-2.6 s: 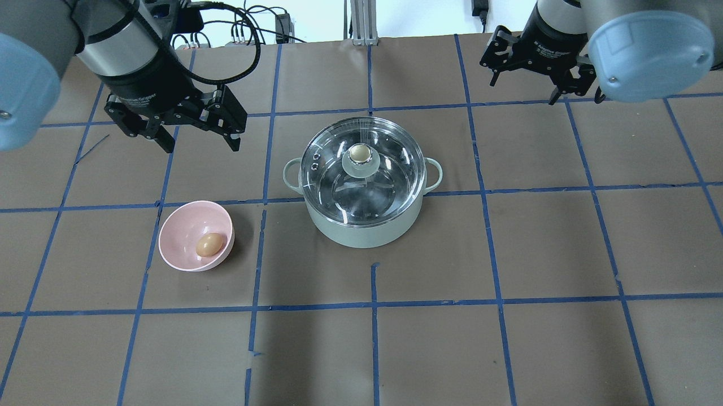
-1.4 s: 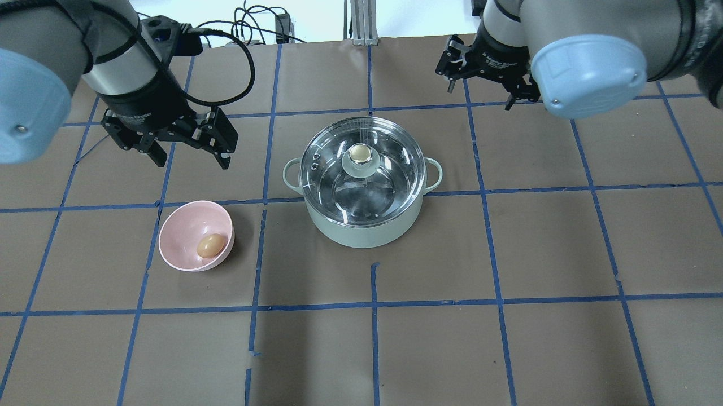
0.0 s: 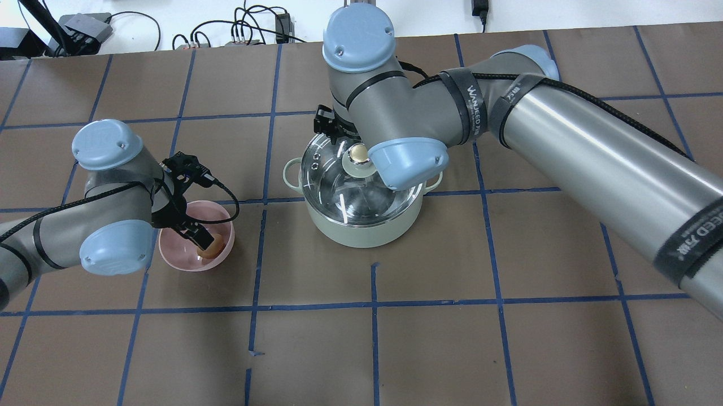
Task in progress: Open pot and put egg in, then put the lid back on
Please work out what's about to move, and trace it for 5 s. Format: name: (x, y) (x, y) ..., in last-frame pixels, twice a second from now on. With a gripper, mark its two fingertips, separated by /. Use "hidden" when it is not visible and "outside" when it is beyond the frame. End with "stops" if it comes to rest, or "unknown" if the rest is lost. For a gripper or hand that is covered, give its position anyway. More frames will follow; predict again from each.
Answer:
glass pot lid with knob: (363, 170) (361, 171) (361, 171) (363, 168) (382, 155) (428, 140) (465, 134) (485, 134) stops
robot's left gripper: (177, 227)/(207, 248) (180, 230)/(209, 251) (183, 232)/(211, 253) (184, 230)/(212, 251) (184, 232)/(211, 253) (187, 235)/(211, 253) (189, 238)/(210, 254) stops
robot's right gripper: (338, 141)/(383, 152) (344, 147)/(377, 155) (350, 150)/(374, 155) (354, 141)/(378, 146) (380, 126)/(405, 131) (420, 113)/(446, 118) (473, 106)/(500, 110) (479, 107)/(506, 111) stops

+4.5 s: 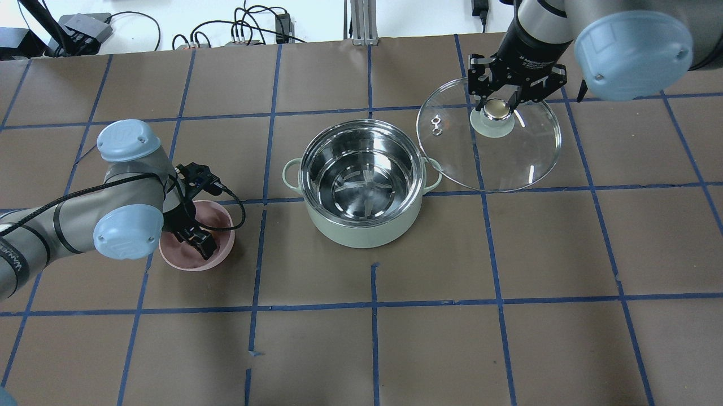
brown egg: hidden hidden hidden (201, 238) (201, 239) (201, 239) (202, 240) (202, 241) (203, 242) (202, 238) (215, 201)
robot's left gripper: (188, 242)/(211, 259) (188, 242)/(211, 258) (189, 241)/(212, 257) (195, 229)/(219, 245) (197, 229)/(219, 244) (198, 233)/(220, 248) (200, 236)/(222, 250) (202, 238)/(222, 251) (205, 240)/(220, 249) (203, 232)/(217, 241) (204, 200)/(223, 207)

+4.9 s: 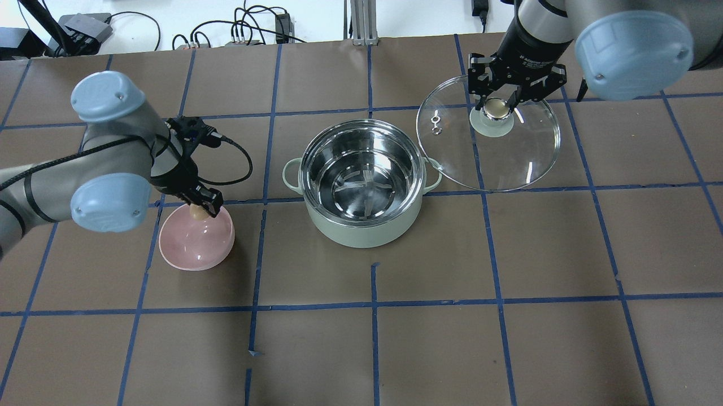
glass pot lid with knob: (488, 133) (488, 132) (488, 132) (488, 132) (487, 133) (457, 140) (425, 148) (395, 156) (371, 164) (364, 168) (365, 165)
brown egg: (200, 210) (264, 173) (338, 168) (356, 175) (353, 179) (345, 179) (336, 179) (330, 178) stops
robot's left gripper: (200, 210)/(218, 218) (253, 174)/(275, 177) (339, 168)/(360, 172) (353, 176)/(373, 181) (337, 161)/(378, 171) (288, 147)/(337, 155) (202, 144)/(261, 146) (177, 146)/(237, 148) (175, 146)/(235, 150) (176, 148)/(236, 151) (169, 147)/(229, 147)
robot's right gripper: (479, 107)/(506, 111) (479, 107)/(506, 110) (479, 106)/(506, 109) (479, 106)/(506, 109) (479, 106)/(506, 110) (466, 111)/(493, 115) (425, 120)/(451, 125) (384, 131)/(409, 137) (361, 141)/(385, 148) stops

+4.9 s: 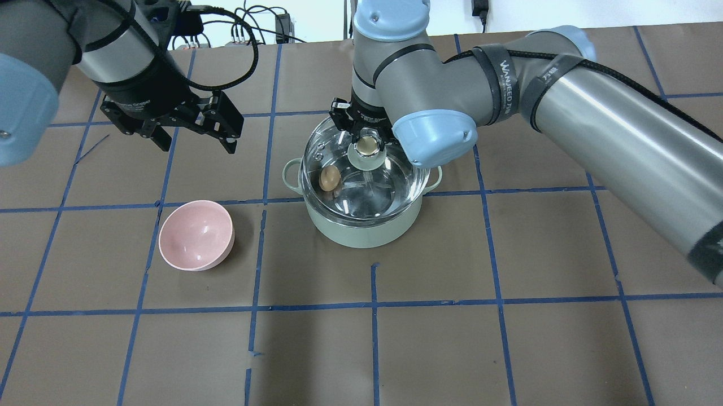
robot's right gripper: (357, 140)/(381, 147) (353, 142)/(376, 149) (351, 146)/(374, 152) (350, 146)/(374, 153) (350, 147)/(374, 153) (351, 147)/(374, 153) (351, 147)/(374, 154) (350, 146)/(375, 153) (345, 141)/(382, 151) (385, 98)/(428, 106) (489, 67)/(543, 72)

